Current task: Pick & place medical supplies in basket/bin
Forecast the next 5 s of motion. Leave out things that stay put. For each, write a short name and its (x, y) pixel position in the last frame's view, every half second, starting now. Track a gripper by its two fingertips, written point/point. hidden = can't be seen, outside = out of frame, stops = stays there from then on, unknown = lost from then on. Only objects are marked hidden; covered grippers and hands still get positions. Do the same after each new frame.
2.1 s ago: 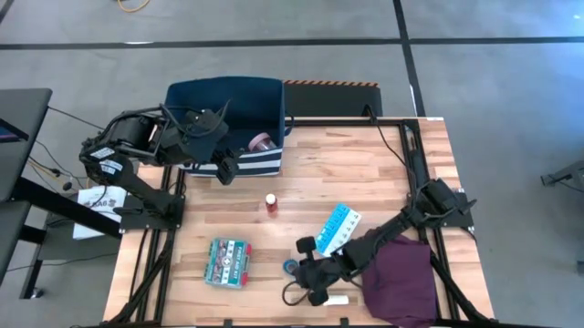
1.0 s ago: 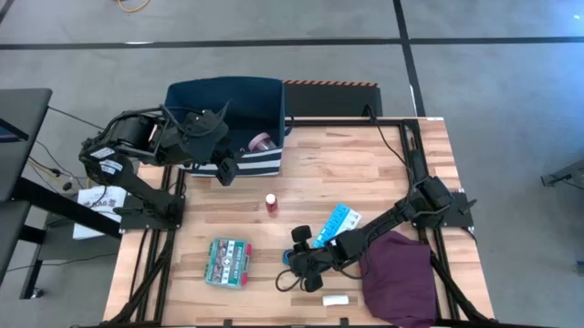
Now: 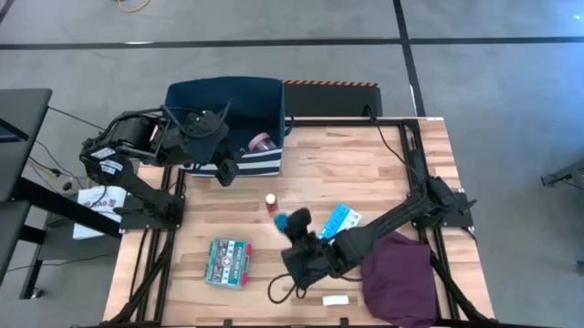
blue tape roll: (282, 222) (272, 113) (259, 116) hidden hidden hidden hidden hidden hidden hidden hidden
robot's left gripper: (233, 140)/(243, 153) (214, 118)/(226, 131) (211, 118)/(222, 131) (212, 122)/(223, 134) (213, 124)/(224, 136) (217, 131)/(228, 143) (227, 175)/(237, 188) (258, 215)/(266, 225) (263, 202)/(271, 211) (257, 193)/(266, 203) (266, 197)/(274, 206)
robot's right gripper: (284, 227)/(284, 226) (274, 120)/(274, 119) (255, 122)/(256, 119) (255, 128)/(256, 119) (266, 113)/(267, 103) (326, 171)/(327, 162) (346, 191)/(346, 182) stops

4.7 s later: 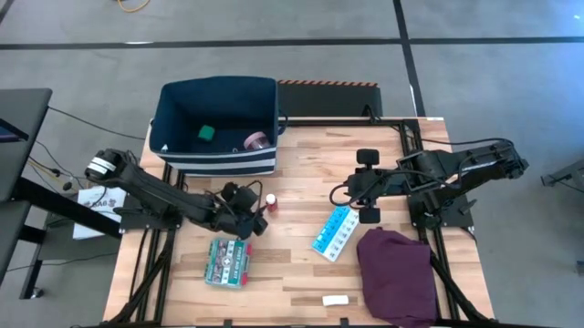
red bottle with white cap: (271, 205) (271, 205) (272, 205) (273, 204) (283, 197) hidden hidden (230, 141) (231, 147) stops
robot's left gripper: (259, 196)/(267, 205) (266, 195)/(274, 203) (266, 189)/(275, 197) (270, 189)/(275, 194) (281, 180)/(285, 186) (213, 110)/(219, 115) (215, 115)/(224, 120) (224, 94)/(232, 99) (235, 131)/(238, 138) (248, 150)/(251, 157) (261, 163)/(264, 171)
robot's right gripper: (344, 193)/(344, 184) (345, 193)/(344, 184) (345, 192)/(344, 184) (345, 192)/(345, 184) (345, 192)/(345, 184) (345, 192)/(345, 184) (342, 192)/(342, 184) (342, 192)/(342, 184) (340, 228)/(338, 219) (343, 279)/(341, 270) (335, 305)/(334, 296)

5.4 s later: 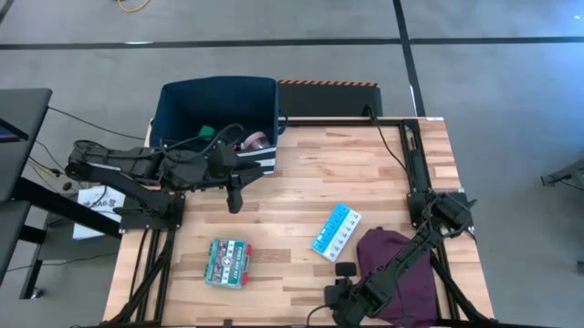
white gauze roll: hidden hidden (293, 212) (258, 114) (244, 112) hidden hidden hidden (203, 149) stops
robot's left gripper: (261, 164)/(264, 172) (262, 163)/(264, 172) (242, 133)/(245, 143) (221, 115)/(225, 124) (218, 117)/(223, 125) (219, 120)/(223, 128) (222, 131)/(227, 138) (249, 160)/(254, 167) (279, 188)/(282, 195) (270, 180)/(273, 188) (264, 174)/(267, 181)
robot's right gripper: (334, 302)/(334, 294) (335, 296)/(334, 292) (291, 212)/(291, 207) (254, 118)/(255, 114) (238, 121)/(239, 113) (242, 120)/(245, 108) (278, 121)/(280, 109) (339, 156)/(339, 145) (356, 191)/(356, 182) (337, 216)/(337, 216) (336, 225)/(336, 225)

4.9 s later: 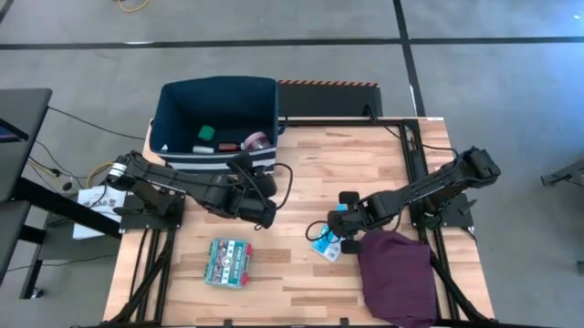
blue and white pill organizer: (337, 232) (318, 231) (314, 231) (310, 231) (310, 231) (310, 231) (310, 231) (310, 231) (309, 230) stops
robot's left gripper: (264, 174)/(267, 181) (264, 174)/(267, 181) (264, 176)/(267, 183) (286, 198)/(289, 205) (297, 221)/(297, 222) (302, 233)/(302, 233) (301, 231)/(301, 231) (304, 228)/(304, 228) (303, 223)/(303, 223) (298, 224)/(298, 224) (295, 227)/(295, 227)
robot's right gripper: (337, 225)/(337, 225) (314, 227)/(314, 227) (300, 228)/(300, 228) (346, 219)/(346, 219) (346, 231)/(347, 227) (328, 243)/(332, 236) (334, 233)/(338, 226) (332, 226)/(336, 222) (322, 230)/(325, 229) (322, 232)/(326, 232) (319, 223)/(323, 224)

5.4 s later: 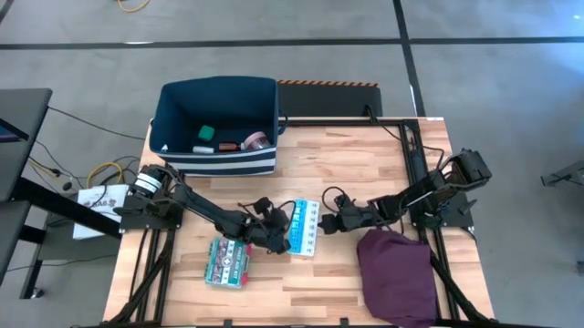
blue and white pill organizer: (304, 228) (304, 228) (304, 228) (313, 227) (312, 228) (311, 231) (309, 231) (308, 231) (307, 231) (303, 218) (287, 158)
robot's left gripper: (290, 219)/(290, 219) (290, 219)/(290, 219) (294, 220)/(294, 220) (299, 225)/(299, 225) (297, 227)/(297, 227) (296, 229)/(296, 229) (293, 230)/(293, 230) (293, 232)/(293, 232) (300, 229)/(300, 229) (289, 229)/(289, 229) (268, 219)/(268, 219)
robot's right gripper: (318, 224)/(322, 223) (315, 222)/(322, 221) (313, 220)/(320, 219) (318, 218)/(325, 218) (319, 224)/(326, 224) (320, 226)/(327, 226) (315, 224)/(321, 224) (314, 221)/(320, 220) (296, 233)/(302, 231) (298, 230)/(301, 227) (291, 198)/(293, 191)

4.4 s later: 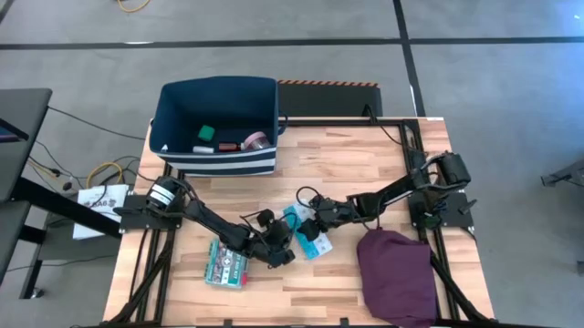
blue and white pill organizer: (307, 231) (291, 170) (275, 110) (251, 97) (246, 110) (240, 128) (236, 138) stops
robot's left gripper: (292, 229)/(292, 229) (273, 224)/(273, 224) (236, 177)/(236, 177) (208, 153)/(208, 153) (211, 157)/(211, 157) (212, 157)/(212, 157) (212, 158)/(212, 158) (242, 218)/(242, 218) (263, 245)/(263, 245) (272, 247)/(272, 247) (267, 255)/(268, 256)
robot's right gripper: (298, 231)/(302, 227) (293, 215)/(295, 209) (266, 111)/(270, 103) (233, 99)/(238, 93) (239, 111)/(244, 104) (235, 118)/(242, 108) (250, 96)/(255, 85) (295, 137)/(297, 125) (325, 151)/(328, 141) stops

